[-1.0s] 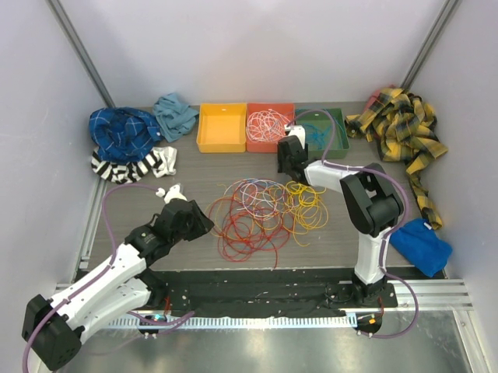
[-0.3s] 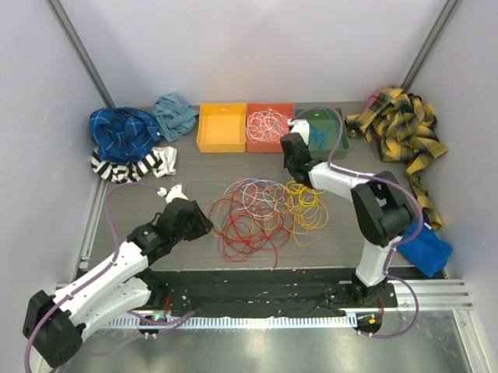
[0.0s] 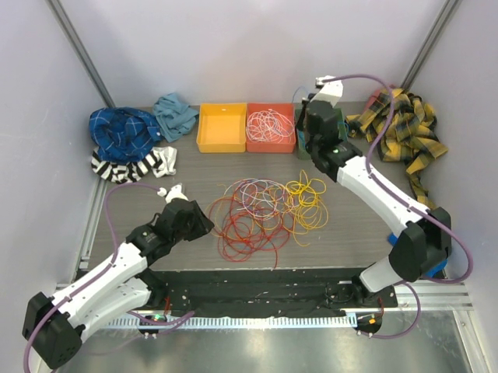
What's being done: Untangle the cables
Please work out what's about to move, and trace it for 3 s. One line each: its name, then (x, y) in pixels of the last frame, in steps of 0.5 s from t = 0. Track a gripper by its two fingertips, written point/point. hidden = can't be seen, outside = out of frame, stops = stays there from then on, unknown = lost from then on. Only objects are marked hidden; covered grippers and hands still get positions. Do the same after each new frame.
blue cable: (305, 120) (309, 127) (312, 134) (312, 136) (319, 135) stops
robot's right gripper: (306, 109)/(307, 109) (331, 99)/(331, 99) (340, 104)/(341, 104) (331, 119)/(347, 124) (290, 138)/(307, 140) (277, 186)/(289, 185) (267, 198)/(280, 195)

